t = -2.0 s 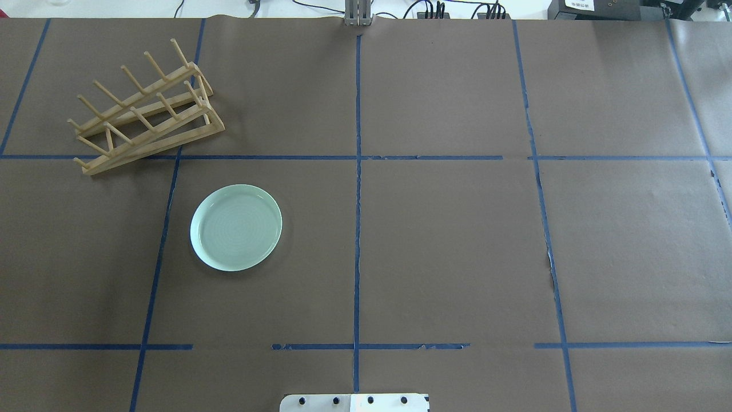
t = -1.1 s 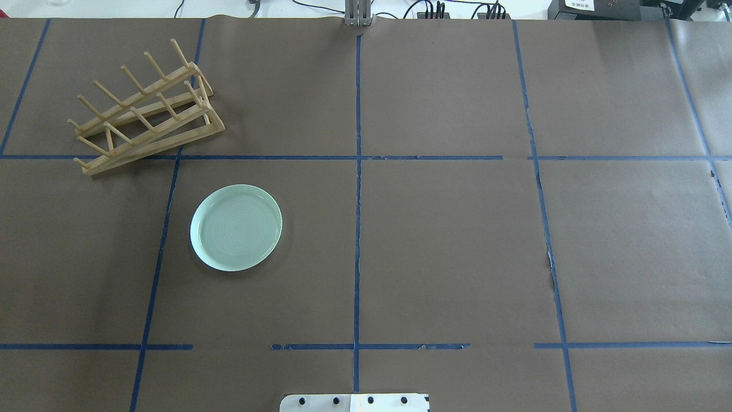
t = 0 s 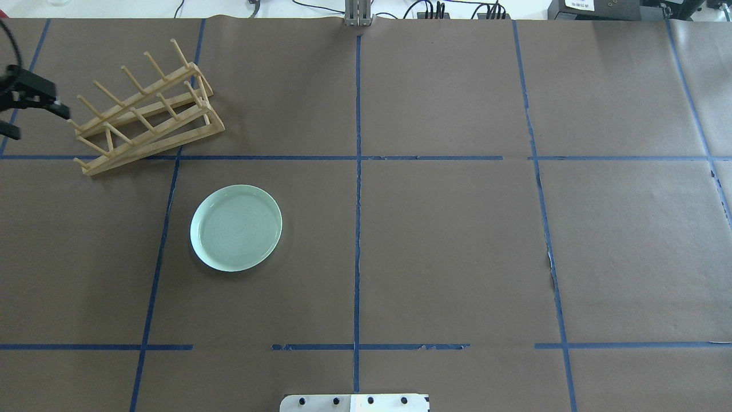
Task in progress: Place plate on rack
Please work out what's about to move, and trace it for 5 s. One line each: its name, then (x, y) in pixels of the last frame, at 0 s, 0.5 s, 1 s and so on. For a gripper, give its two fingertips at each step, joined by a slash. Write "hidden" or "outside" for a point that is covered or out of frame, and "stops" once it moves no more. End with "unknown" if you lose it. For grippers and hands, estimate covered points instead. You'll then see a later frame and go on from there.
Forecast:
pale green plate: (236, 228) (236, 228) (236, 228) (236, 228) (236, 228) (236, 228) (237, 225) (239, 220) (223, 156) (199, 63) (168, 19)
robot's left gripper: (13, 133)/(60, 115) (157, 158)/(202, 141) (227, 199)/(268, 181) (245, 202)/(281, 189) (255, 210)/(288, 199) (263, 216)/(286, 209) (272, 214)/(283, 210) (281, 207)/(282, 207) (279, 160)/(280, 160) (234, 26)/(235, 26) outside

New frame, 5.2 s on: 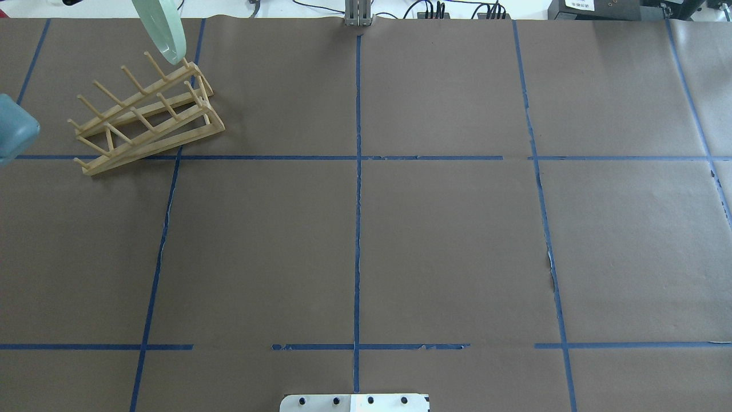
pale green plate: (158, 10) (119, 15) (124, 12) (144, 22) (160, 31) (166, 45) (168, 56) (168, 57) (167, 54) (169, 58) (171, 63)
robot's left gripper: outside outside outside outside (150, 7)/(150, 7) (160, 25)/(160, 25) (163, 38)/(164, 38) (163, 39)/(164, 39) (163, 37)/(164, 36) (161, 39)/(166, 32) (141, 23)/(152, 4)

